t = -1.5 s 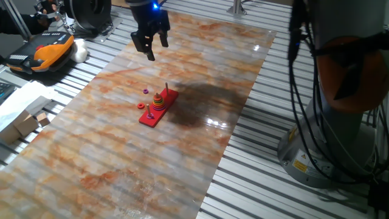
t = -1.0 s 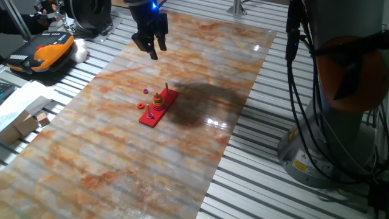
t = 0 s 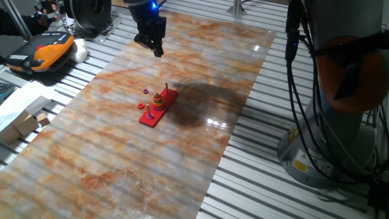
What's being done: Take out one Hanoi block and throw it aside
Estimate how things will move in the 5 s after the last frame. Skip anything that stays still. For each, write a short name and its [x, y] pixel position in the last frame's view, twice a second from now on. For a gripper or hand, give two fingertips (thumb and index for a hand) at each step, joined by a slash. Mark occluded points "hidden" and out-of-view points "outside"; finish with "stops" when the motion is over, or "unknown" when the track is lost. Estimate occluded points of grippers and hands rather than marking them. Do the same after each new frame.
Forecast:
operator's hand: [45, 12]/[55, 7] [45, 12]/[55, 7] [45, 12]/[55, 7] [45, 11]/[55, 7] [41, 7]/[50, 3] outside outside outside outside [22, 9]/[30, 5] [22, 9]/[31, 5]
gripper: [158, 54]/[160, 52] [158, 54]/[160, 53] [158, 54]/[160, 52] [158, 54]/[160, 52] [158, 54]/[160, 53] [158, 54]/[160, 53] [158, 54]/[160, 53] [157, 55]/[160, 53] [146, 68]/[156, 60] [144, 80]/[154, 72] [145, 89]/[155, 81]

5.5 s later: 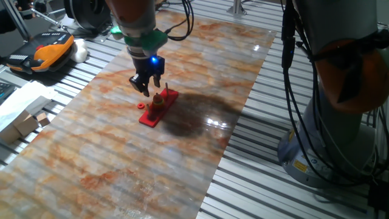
gripper: [147, 94]/[157, 86] [150, 98]/[159, 90] [150, 99]/[160, 91] [151, 100]/[160, 92] [151, 101]/[160, 93] [151, 101]/[160, 93] [152, 101]/[160, 93] [153, 99]/[159, 95] [152, 97]/[158, 92] [151, 85]/[157, 80] [147, 74]/[152, 70]

